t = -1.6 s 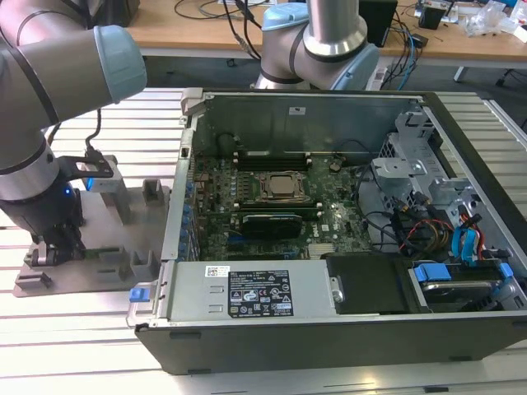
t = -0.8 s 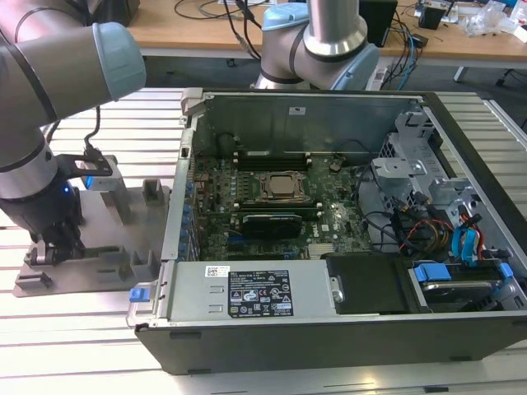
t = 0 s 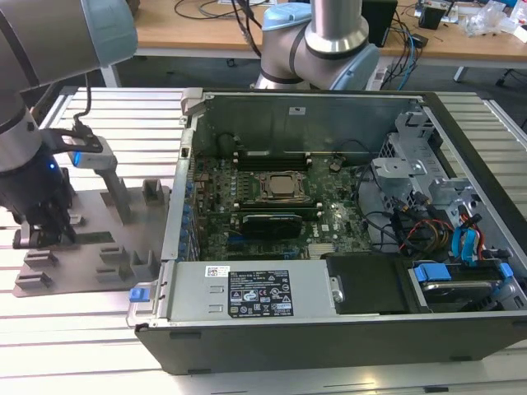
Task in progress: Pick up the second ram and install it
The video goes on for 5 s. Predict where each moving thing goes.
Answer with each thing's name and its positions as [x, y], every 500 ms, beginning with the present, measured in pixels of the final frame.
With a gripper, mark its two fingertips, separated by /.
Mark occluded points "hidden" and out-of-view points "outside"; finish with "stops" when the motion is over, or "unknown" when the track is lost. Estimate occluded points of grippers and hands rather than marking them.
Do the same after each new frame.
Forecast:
green RAM stick: [64, 240] [57, 230] [50, 220] [41, 207] [31, 194] [17, 178] [7, 163] [8, 156] [36, 155] [74, 156] [113, 157]
gripper: [70, 238]/[70, 240] [66, 232]/[65, 234] [57, 219]/[57, 221] [48, 205]/[47, 208] [39, 192]/[38, 194] [29, 177]/[28, 180] [12, 152]/[10, 155] [18, 153]/[17, 155] [44, 153]/[43, 156] [90, 155]/[89, 158] [122, 156]/[121, 158]

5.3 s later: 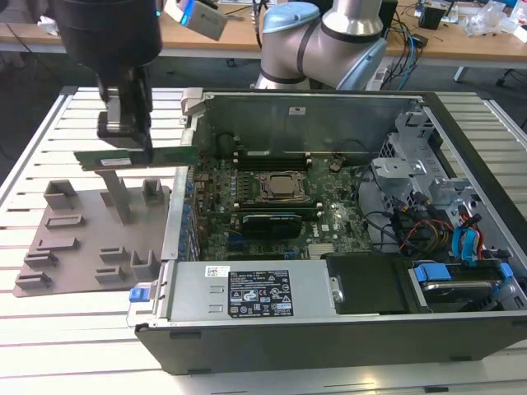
green RAM stick: [137, 158] [170, 158] [203, 159] [236, 159] [266, 160] [287, 161] [295, 160] [299, 160] [301, 161] [301, 165] [301, 170]
gripper: [149, 156]/[149, 158] [186, 156]/[186, 159] [217, 156]/[217, 159] [243, 156]/[243, 159] [275, 159]/[276, 161] [294, 160]/[295, 162] [300, 157]/[300, 159] [304, 158]/[304, 160] [304, 158]/[304, 160] [304, 160]/[305, 162] [305, 167]/[306, 169]

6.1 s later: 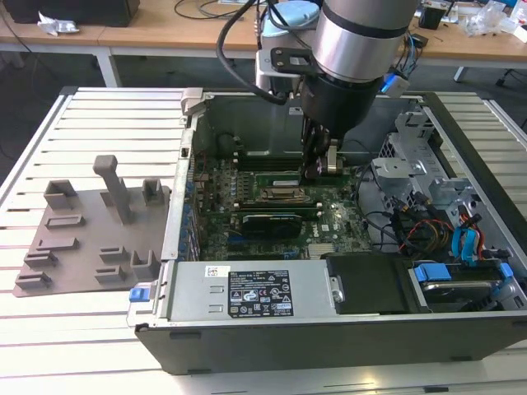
green RAM stick: [301, 180] [301, 182] [301, 184] [299, 187] [298, 190] [297, 193] [296, 194] [294, 194] [290, 195] [284, 197] [281, 199]
gripper: [305, 180]/[305, 182] [305, 181]/[305, 183] [303, 182]/[304, 184] [302, 185]/[302, 187] [301, 189]/[301, 191] [299, 192]/[300, 194] [298, 193]/[298, 195] [297, 192]/[297, 194] [291, 193]/[291, 195] [286, 196]/[286, 198] [283, 198]/[283, 200]

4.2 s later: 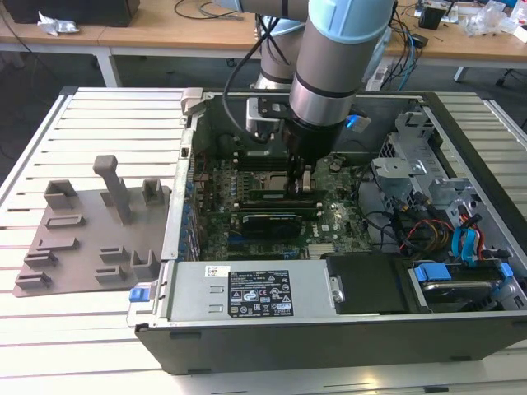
green RAM stick: [288, 195] [282, 197] [280, 200] stops
gripper: [289, 194]/[289, 196] [284, 197]/[284, 199] [283, 199]/[283, 200] stops

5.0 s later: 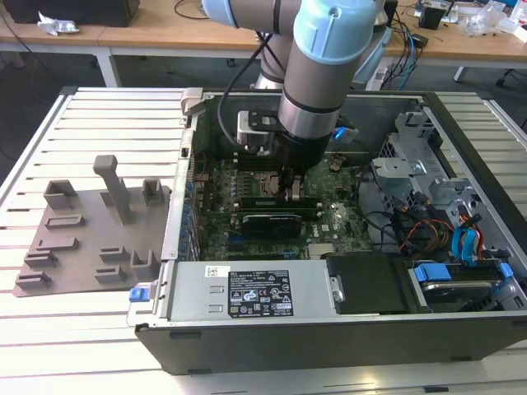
gripper: [282, 201]/[282, 203] [281, 203]/[281, 205] [281, 201]/[282, 206] [282, 191]/[283, 196] [284, 180]/[284, 180] [284, 180]/[284, 180] [289, 182]/[289, 182] [302, 188]/[302, 188] [310, 197]/[310, 197] [310, 196]/[310, 196] [295, 196]/[295, 196]

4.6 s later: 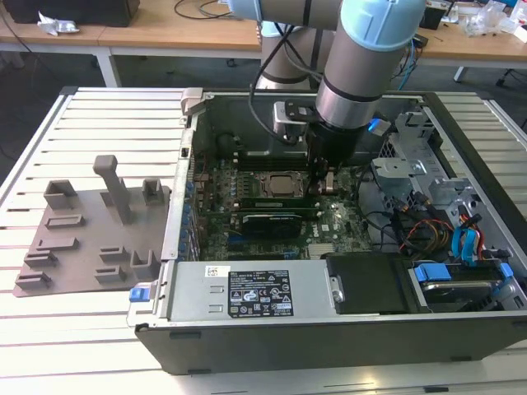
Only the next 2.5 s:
gripper: [308, 196]/[308, 196] [286, 196]/[286, 196] [263, 198]/[263, 198] [262, 198]/[262, 199] [278, 196]/[278, 196] [283, 175]/[283, 175]

